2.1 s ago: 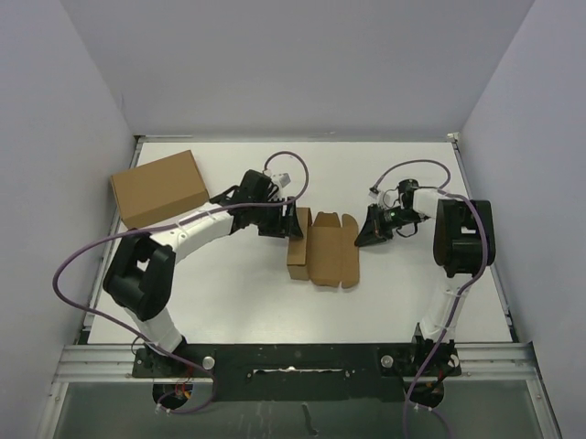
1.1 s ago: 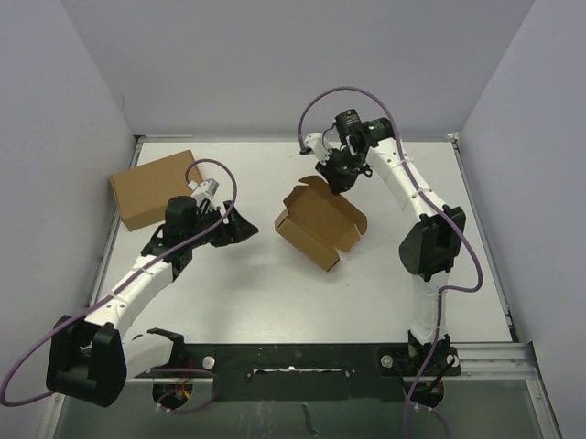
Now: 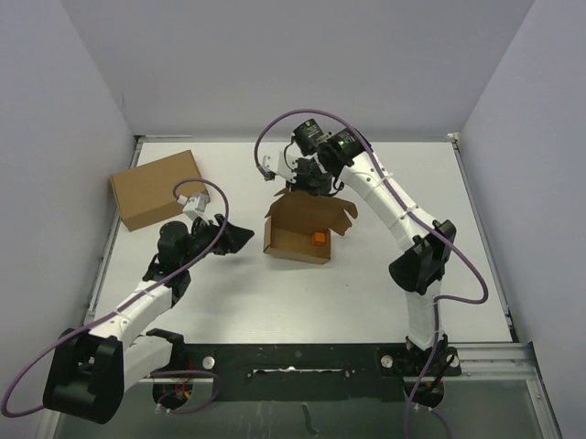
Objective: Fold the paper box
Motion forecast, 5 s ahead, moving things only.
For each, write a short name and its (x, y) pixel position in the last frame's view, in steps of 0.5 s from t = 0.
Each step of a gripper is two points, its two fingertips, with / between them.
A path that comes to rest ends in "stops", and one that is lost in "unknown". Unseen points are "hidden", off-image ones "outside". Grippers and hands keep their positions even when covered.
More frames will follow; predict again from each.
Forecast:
small orange cube: (319, 239) (316, 235) (318, 240) (321, 245) (323, 250) (324, 247) (325, 245) stops
robot's left gripper: (239, 231)/(252, 231) (246, 221)/(259, 225) (256, 212)/(269, 217) (262, 210)/(268, 213) (268, 208)/(269, 209) (264, 213)/(265, 214) (263, 216)/(264, 217) (264, 216)/(265, 217) (262, 216)/(265, 218) (253, 213)/(261, 218) (254, 208)/(263, 212)
robot's right gripper: (313, 194)/(313, 192) (307, 197)/(307, 194) (305, 195)/(305, 193) (305, 196)/(305, 194) (307, 197)/(310, 178) (376, 173)/(396, 157) (345, 201)/(355, 186) (334, 206)/(339, 199) stops

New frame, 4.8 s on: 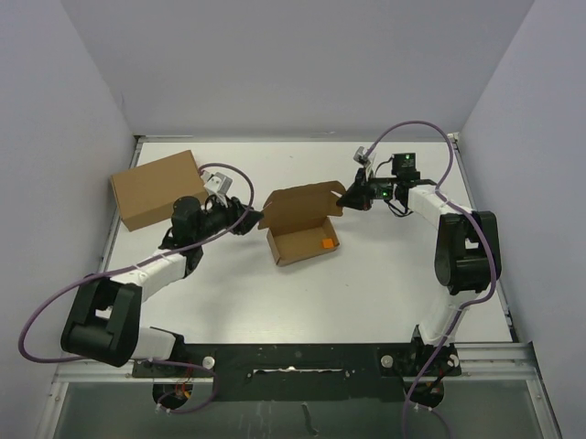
brown paper box with flaps: (302, 222) (302, 222) (301, 222) (302, 222) (303, 210) (304, 205) (305, 207) (301, 215) (299, 218) stops
small orange cube: (328, 243) (328, 243) (326, 245) (328, 243) (331, 227) (330, 218) (324, 217) (321, 225) stops
robot's left gripper: (254, 208)/(263, 213) (256, 212)/(264, 216) (264, 209)/(266, 211) (261, 213)/(265, 215) (268, 211)/(270, 211) (268, 199)/(270, 199) (272, 203)/(274, 203) (272, 211)/(274, 212) (268, 216)/(270, 216) stops
robot's right gripper: (337, 203)/(338, 201) (337, 204)/(337, 202) (335, 205)/(335, 203) (335, 203)/(336, 202) (334, 195)/(335, 194) (328, 194)/(330, 193) (331, 196)/(333, 195) (331, 207)/(333, 206) (327, 210)/(329, 209) (326, 199)/(328, 198) (328, 207)/(331, 205)

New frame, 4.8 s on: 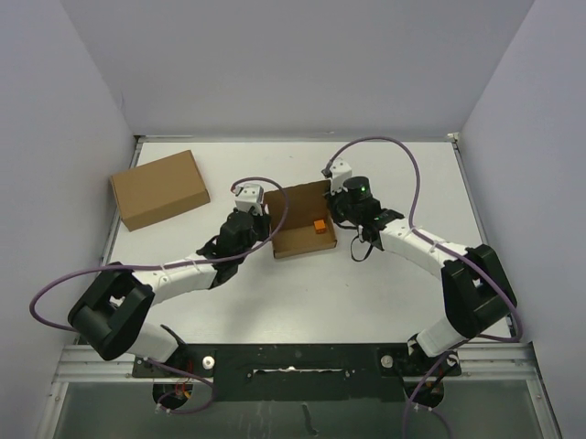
brown paper box with flaps: (299, 219) (301, 224) (299, 229) (300, 236) (301, 239) (301, 240) (301, 239) (301, 241) (302, 244) stops
small orange cube: (320, 226) (319, 227) (318, 229) (319, 233) (320, 235) (320, 236) (320, 236) (320, 238) (322, 241) stops
robot's left gripper: (269, 215)/(271, 216) (269, 220)/(271, 220) (268, 224)/(270, 225) (267, 231)/(269, 232) (269, 235)/(270, 235) (269, 236)/(270, 237) (270, 237)/(271, 238) (269, 241)/(271, 241) stops
robot's right gripper: (328, 205)/(330, 204) (328, 212)/(330, 211) (328, 220)/(331, 219) (329, 229)/(332, 228) (332, 238)/(336, 236) (334, 237)/(336, 236) (332, 237)/(334, 236) (332, 239)/(334, 238) (337, 249)/(351, 235) (348, 257)/(352, 230) (319, 244)/(319, 223)

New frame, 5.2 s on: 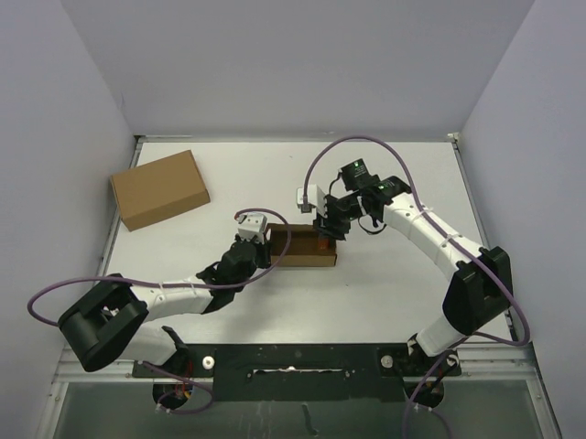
brown paper box with flaps: (303, 245) (304, 247) (306, 251) (306, 253) (305, 256) (307, 256) (308, 255) (309, 257) (311, 258) (313, 256) (306, 241)
robot's left gripper: (270, 242)/(272, 243) (269, 246)/(273, 247) (255, 259)/(273, 264) (245, 254)/(268, 251) (262, 257)/(284, 253) (263, 257)/(285, 254) (264, 257)/(285, 254) (265, 257)/(287, 253) (272, 260)/(292, 252) (281, 258)/(289, 251) (278, 251)/(284, 242)
robot's right gripper: (318, 237)/(318, 224) (318, 238)/(318, 236) (320, 256)/(320, 254) (320, 265)/(320, 262) (322, 276)/(320, 264) (334, 248)/(339, 229) (338, 239)/(348, 239) (336, 244)/(340, 246) (339, 244)/(340, 245) (339, 244)/(341, 246) (345, 227)/(355, 217)

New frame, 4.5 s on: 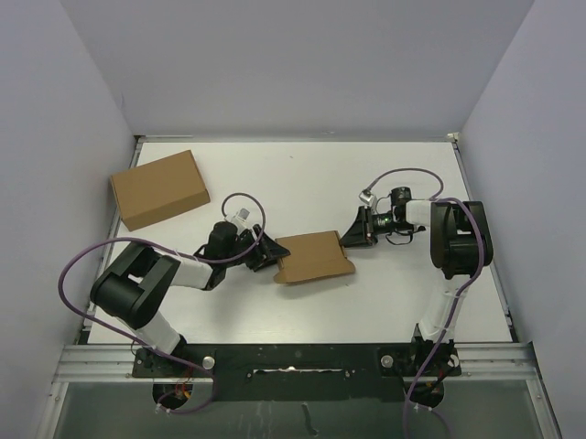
brown paper box with flaps: (313, 257) (307, 242) (300, 226) (303, 222) (303, 212) (303, 201) (304, 194) (308, 210) (302, 236) (302, 243) (307, 245)
robot's left gripper: (281, 259)/(289, 252) (279, 253)/(285, 244) (274, 238)/(277, 226) (276, 236)/(279, 224) (277, 235)/(279, 222) (277, 237)/(279, 215) (239, 212)/(245, 194) (233, 228)/(248, 217) (251, 250)/(271, 241) (260, 255)/(281, 247) (268, 251)/(288, 243)
robot's right gripper: (339, 244)/(340, 246) (344, 230)/(353, 225) (325, 256)/(320, 219) (315, 254)/(303, 224) (309, 230)/(303, 214) (309, 229)/(305, 215) (318, 199)/(323, 182) (315, 201)/(318, 196) (297, 236)/(298, 240) (297, 240)/(300, 245) (300, 243)/(308, 248)

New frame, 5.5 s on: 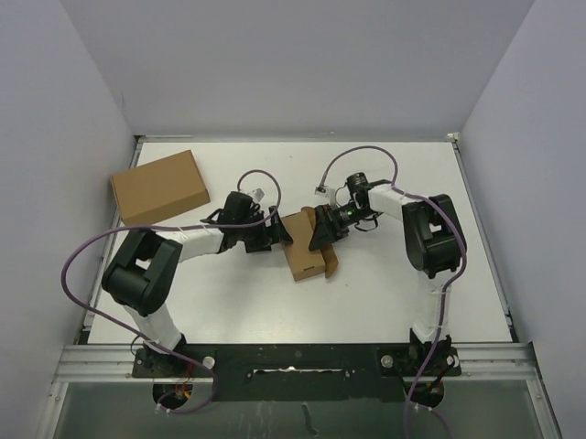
brown paper box with flaps: (309, 243) (309, 243) (309, 243) (305, 244) (298, 245) (292, 246) (301, 247) stops
robot's right gripper: (310, 249)/(321, 245) (333, 246)/(343, 234) (327, 242)/(338, 241) (319, 242)/(327, 246) (310, 240)/(316, 245) (302, 242)/(306, 246) (318, 245)/(324, 241) (334, 275)/(330, 246) (326, 285)/(318, 267) (320, 276)/(319, 273) (323, 270)/(322, 267)

